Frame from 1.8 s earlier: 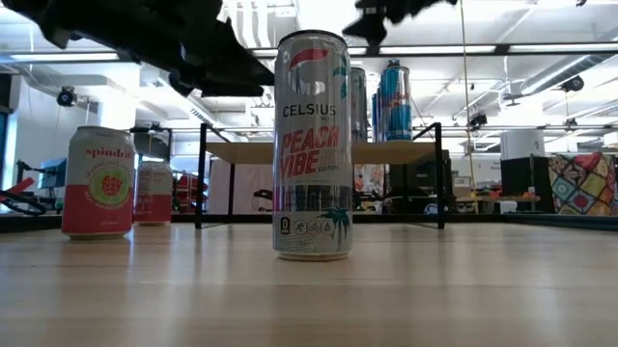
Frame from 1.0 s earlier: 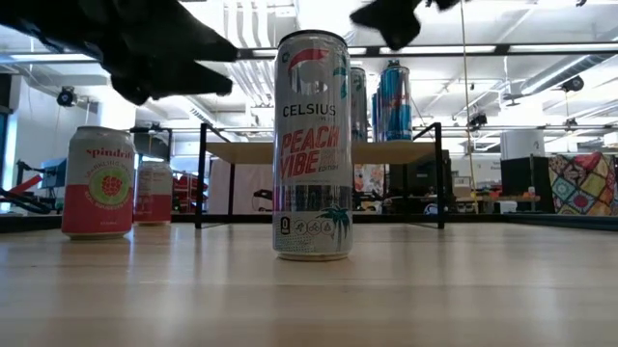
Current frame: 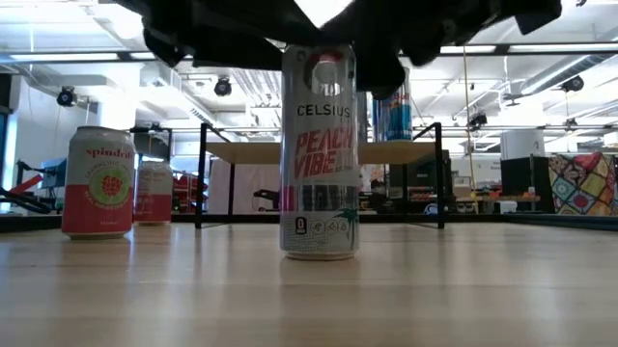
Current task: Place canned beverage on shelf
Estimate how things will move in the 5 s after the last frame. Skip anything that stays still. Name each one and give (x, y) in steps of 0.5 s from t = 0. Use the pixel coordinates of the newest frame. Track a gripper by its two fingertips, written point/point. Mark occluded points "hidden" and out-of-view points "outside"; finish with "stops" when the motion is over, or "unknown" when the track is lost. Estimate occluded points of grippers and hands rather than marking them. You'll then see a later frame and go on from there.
silver Celsius Peach Vibe can: (320, 147) (320, 146) (321, 141) (345, 82) (342, 59) (349, 81) (353, 100) stops
robot's left gripper: (286, 61)/(309, 40) (271, 43)/(294, 15) (234, 3)/outside (232, 8)/outside (247, 31)/(270, 8) (246, 34)/(267, 11) (247, 34)/(267, 11) (246, 33)/(267, 12) (238, 29)/(259, 13) (202, 66)/(220, 60) (159, 108)/(182, 108)
robot's right gripper: (318, 36)/(310, 79) (316, 41)/(307, 81) (318, 45)/(309, 77) (345, 7)/(338, 36) (336, 4)/(337, 22) (345, 45)/(349, 56) (347, 63)/(352, 73) (346, 59)/(350, 72) (356, 24)/(361, 43) outside/(369, 23) (366, 14)/(362, 43)

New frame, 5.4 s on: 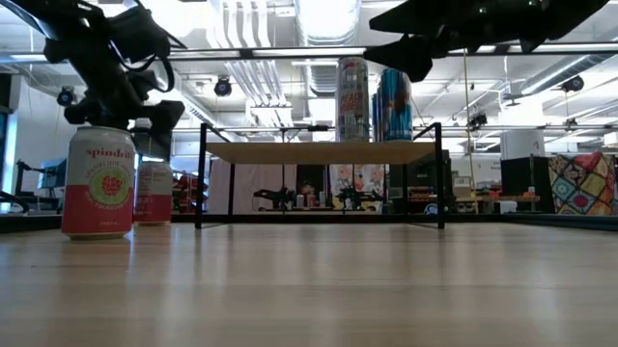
robot's left gripper: (138, 146)/(168, 147) (137, 162)/(170, 166) (139, 174)/(163, 180) (138, 165)/(157, 168) (141, 150)/(151, 150) (148, 148)/(155, 147) (165, 127)/(171, 125) (177, 92)/(183, 89) (161, 133)/(170, 120) (126, 134)/(133, 126) (116, 131)/(125, 128)
robot's right gripper: (369, 27)/(364, 55) (366, 25)/(361, 52) (366, 24)/(361, 52) (367, 25)/(361, 52) (362, 31)/(357, 56) (361, 32)/(357, 56) (362, 36)/(358, 60) (365, 42)/(359, 67) (370, 40)/(360, 67) stops

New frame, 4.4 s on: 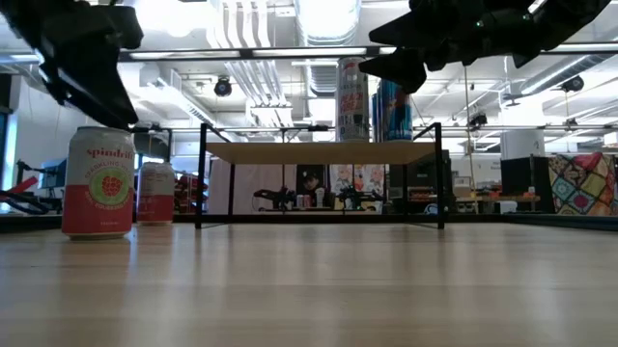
pink and white Spindrift can: (99, 183) (98, 183) (96, 183) (94, 183) (92, 182) (91, 183) (92, 183) (115, 158) (182, 85) (245, 82) (288, 96)
robot's left gripper: (129, 133)/(134, 123) (114, 135)/(122, 132) (109, 130)/(119, 122) (104, 140)/(116, 141) (105, 116)/(115, 114) (83, 141)/(99, 140) (89, 157)/(103, 158) (112, 132)/(123, 133) (176, 67)/(189, 66) (246, 60)/(254, 53) (284, 78)/(287, 76)
robot's right gripper: (369, 37)/(359, 65) (368, 35)/(359, 63) (369, 37)/(359, 64) (368, 36)/(359, 64) (369, 38)/(359, 66) (369, 39)/(360, 67) (368, 36)/(359, 65) (368, 32)/(359, 62) (370, 24)/(361, 55) (371, 29)/(361, 58) (369, 55)/(364, 77)

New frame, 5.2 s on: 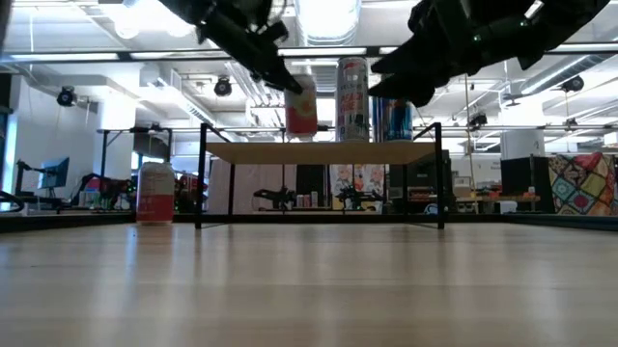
pink and white Spindrift can: (300, 106) (311, 119) (313, 121) (307, 121) stops
pink and white Spindrift can: (155, 194) (155, 194) (155, 194) (155, 194) (155, 194) (155, 194) (155, 194) (156, 194) (159, 194) (162, 190) (163, 181)
robot's left gripper: (297, 91)/(299, 89) (310, 108)/(311, 103) (310, 117)/(311, 111) (297, 137)/(299, 128) (277, 122)/(280, 113) (231, 109)/(241, 102) (152, 130)/(179, 130) (140, 158)/(171, 163) (146, 175)/(171, 181) (151, 175)/(173, 179) (160, 175)/(175, 174)
robot's right gripper: (371, 69)/(368, 91) (379, 87)/(375, 106) (380, 85)/(375, 104) (380, 86)/(375, 105) (380, 86)/(375, 105) (380, 86)/(376, 106) (373, 69)/(369, 90) (366, 49)/(363, 69) (366, 54)/(364, 73) (369, 63)/(366, 82) (368, 62)/(366, 81)

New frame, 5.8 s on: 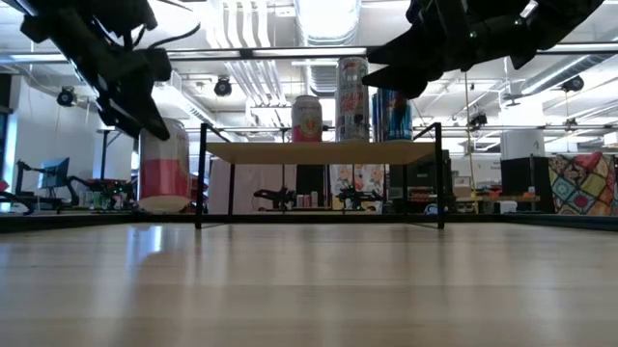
pink and white Spindrift can: (164, 166) (162, 170) (160, 174) (158, 165) (178, 124) (211, 78) (264, 4) (273, 5) (285, 4) (297, 2) (298, 3)
robot's left gripper: (161, 149)/(165, 139) (161, 147)/(160, 137) (156, 156)/(153, 148) (157, 146)/(147, 134) (185, 114)/(164, 103) (211, 30)/(184, 2) outside outside outside outside outside
robot's right gripper: (367, 60)/(362, 80) (357, 50)/(349, 74) (341, 67)/(335, 92) (365, 33)/(345, 65) (383, 2)/(346, 42) (343, 12)/(306, 57) outside outside/(290, 3) outside/(284, 2) outside outside

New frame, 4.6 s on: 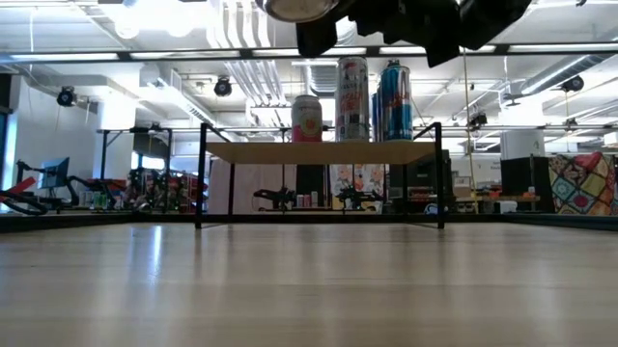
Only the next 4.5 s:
pink and white Spindrift can: (299, 2) (297, 3) (293, 7) (287, 12) (281, 17) (279, 18) (284, 10) (281, 12) (266, 21) (275, 55)
robot's left gripper: outside outside outside outside outside outside outside outside (255, 9)/(267, 2) (269, 40)/(276, 29)
robot's right gripper: outside outside outside outside/(274, 29) (282, 12)/(274, 39) (282, 12)/(274, 39) (280, 2)/(274, 37) (333, 11)/(330, 38) outside/(394, 9) outside/(399, 8)

